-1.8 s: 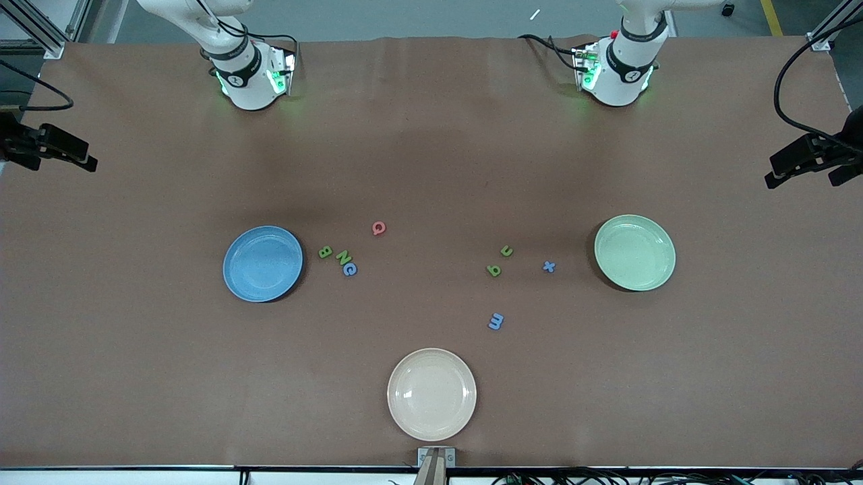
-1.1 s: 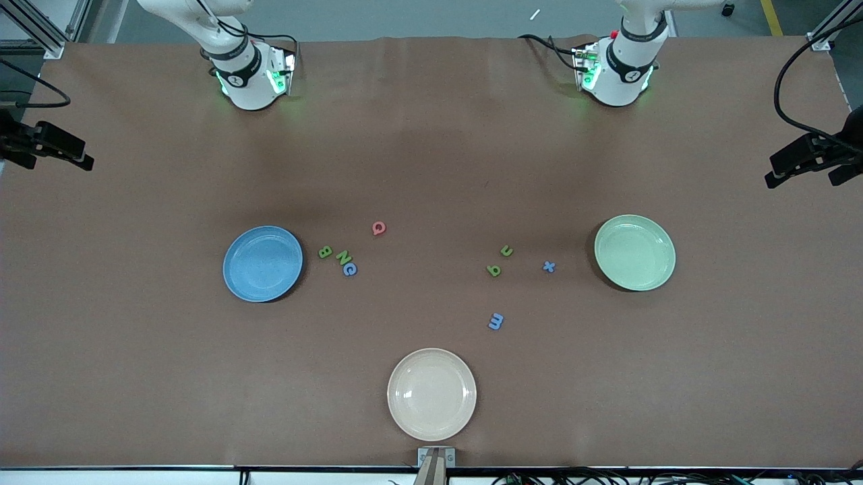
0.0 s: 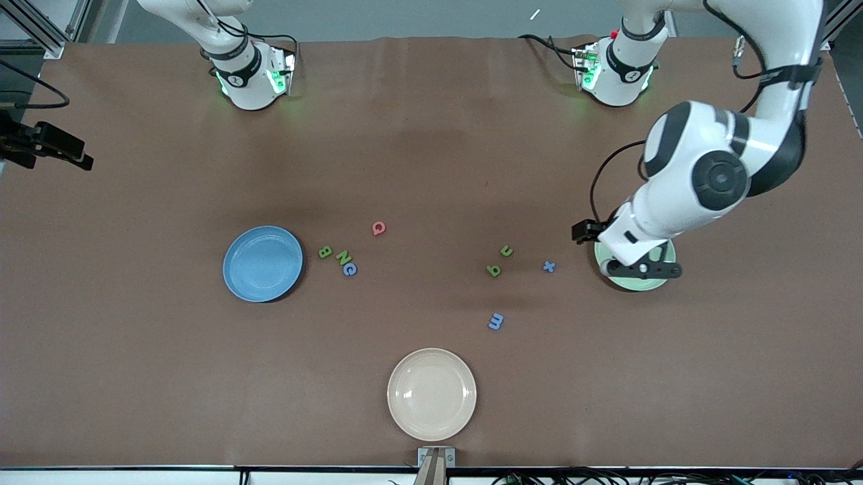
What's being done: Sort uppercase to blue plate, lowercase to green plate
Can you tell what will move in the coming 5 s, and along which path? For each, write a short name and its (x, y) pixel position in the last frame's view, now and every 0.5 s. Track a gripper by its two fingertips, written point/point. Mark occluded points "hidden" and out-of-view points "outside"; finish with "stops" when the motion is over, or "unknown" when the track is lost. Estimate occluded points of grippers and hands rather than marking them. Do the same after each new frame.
robot's left gripper: (579, 241)/(621, 243) (545, 252)/(583, 250) (534, 267)/(569, 262) (534, 261)/(566, 257) (536, 267)/(562, 263) (540, 268)/(557, 266) (542, 272)/(554, 270) (572, 267)/(584, 265) (625, 245)/(637, 244) (623, 234)/(635, 233) (620, 232)/(632, 232)
robot's right gripper: (38, 166)/(91, 167) (73, 227)/(120, 230) (139, 233)/(175, 254) (232, 237)/(256, 267) (295, 237)/(311, 267) (309, 243)/(322, 271) (319, 242)/(330, 268) (323, 243)/(332, 263) (325, 242)/(333, 260) (328, 247)/(331, 256) (320, 243)/(324, 253)

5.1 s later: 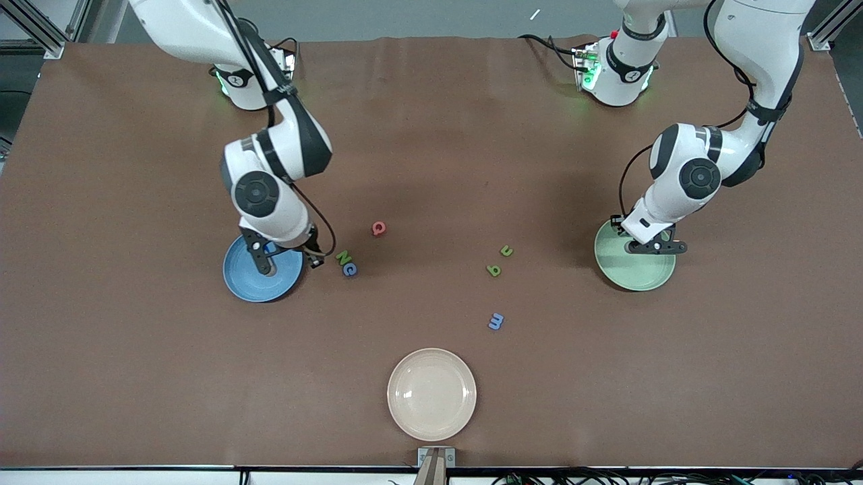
robot's left gripper: (620, 232)/(632, 232) (617, 234)/(635, 235) (598, 255)/(636, 259) (539, 284)/(576, 285) (506, 306)/(543, 312) (493, 313)/(526, 322) (487, 312)/(514, 321) (490, 316)/(506, 322) (491, 319)/(502, 323) (496, 326)/(506, 329) (512, 328)/(523, 331)
robot's right gripper: (313, 244)/(317, 254) (262, 251)/(267, 259) (278, 248)/(283, 256) (271, 241)/(283, 255) (290, 230)/(311, 259) (326, 245)/(347, 272) (331, 259)/(365, 268) (330, 274)/(363, 276) (331, 275)/(363, 276) (336, 274)/(360, 275) (339, 274)/(358, 275)

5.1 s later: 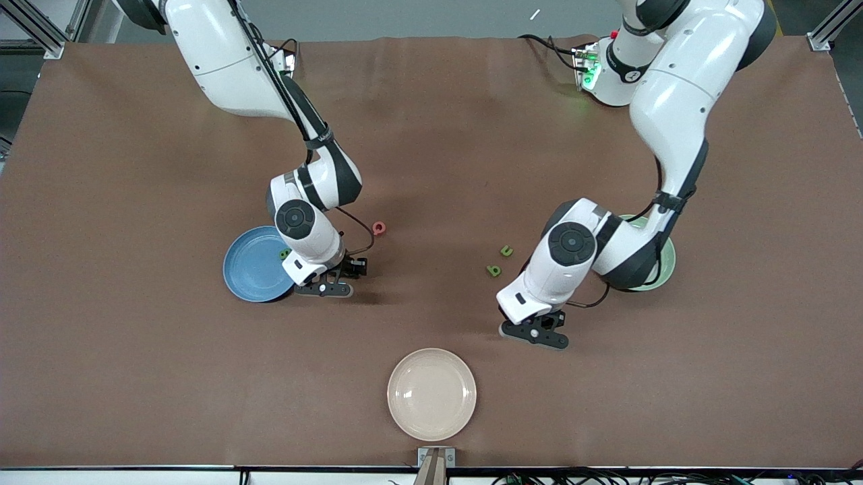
robot's left gripper: (516, 326)/(527, 329) (565, 300)/(577, 303) (631, 264)/(642, 268) (655, 238)/(666, 243) (644, 241)/(654, 245) (641, 243)/(650, 248) (641, 244)/(658, 254) (597, 249)/(634, 264) (519, 250)/(555, 253) (489, 251)/(523, 249) (492, 251)/(521, 249)
robot's right gripper: (339, 274)/(358, 275) (342, 271)/(360, 272) (340, 267)/(355, 268) (285, 265)/(301, 265) (240, 269)/(255, 268) (253, 260)/(268, 259) (268, 253)/(283, 253) (257, 250)/(281, 249) (261, 245)/(296, 249) (312, 250)/(346, 254) (320, 257)/(353, 258)

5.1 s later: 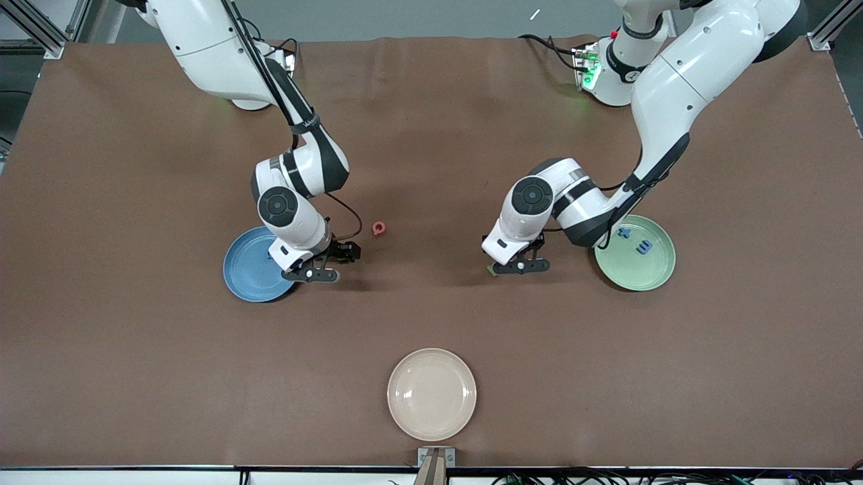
robot's left gripper: (494, 252)/(522, 250) (496, 253)/(518, 252) (496, 252)/(513, 251) (498, 253)/(510, 252) (515, 264)/(527, 264) (562, 255)/(574, 256) (615, 244)/(627, 246) (628, 243)/(640, 246) (620, 249)/(632, 252) (614, 252)/(630, 256) (609, 253)/(642, 262)
robot's right gripper: (320, 257)/(353, 258) (327, 257)/(354, 257) (330, 257)/(354, 257) (337, 256)/(351, 256) (320, 254)/(332, 255) (271, 260)/(284, 260) (244, 260)/(257, 259) (245, 261)/(258, 261) (237, 259)/(264, 258) (284, 244)/(318, 251) (337, 234)/(369, 246)

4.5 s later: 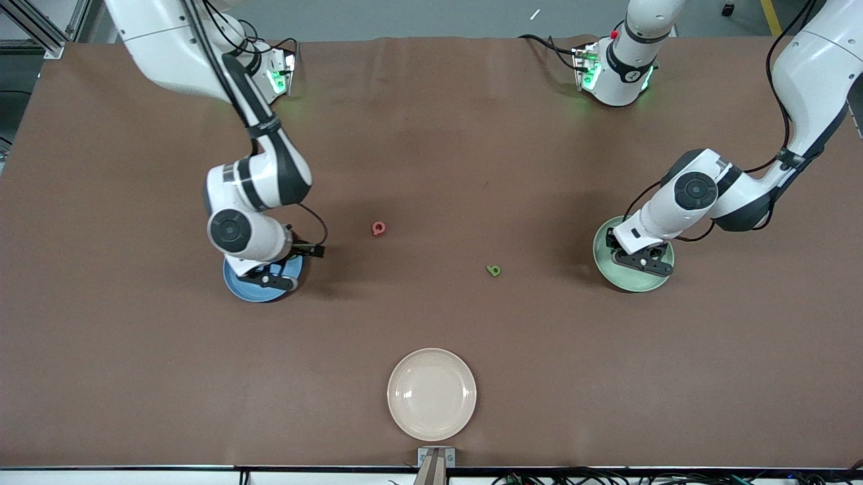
robot's left gripper: (614, 252)/(630, 256) (609, 253)/(642, 262) (575, 253)/(613, 260) (511, 268)/(546, 257) (488, 275)/(515, 254) (483, 278)/(507, 260) (486, 277)/(505, 262) (487, 273)/(500, 264) (491, 275)/(499, 269) (516, 270)/(525, 265) (580, 249)/(590, 246)
robot's right gripper: (283, 244)/(317, 251) (337, 234)/(368, 246) (363, 224)/(393, 237) (361, 222)/(391, 234) (369, 216)/(395, 227) (366, 219)/(390, 230) (368, 221)/(389, 230) (371, 225)/(383, 230) (332, 238)/(344, 243) (275, 258)/(288, 262) (265, 269)/(278, 273)

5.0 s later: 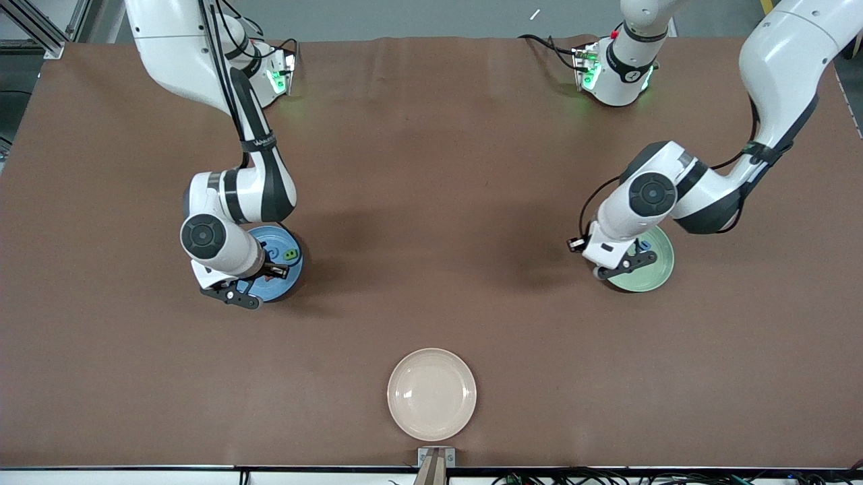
robot's left gripper: (581, 249)/(591, 245) (627, 250)/(637, 249) (638, 263)/(648, 262) (629, 271)/(640, 270) (624, 273)/(656, 271) (630, 278)/(667, 275) (622, 279)/(657, 278) (625, 272)/(662, 272) (683, 256)/(726, 253) (729, 210)/(779, 204) (767, 177)/(823, 172)
robot's right gripper: (265, 270)/(278, 274) (260, 270)/(273, 275) (263, 268)/(279, 273) (250, 259)/(285, 268) (186, 257)/(227, 261) (128, 250)/(174, 253) (106, 244)/(155, 248) (102, 239)/(148, 245) (85, 221)/(132, 226) (75, 208)/(125, 213) (75, 208)/(125, 211)

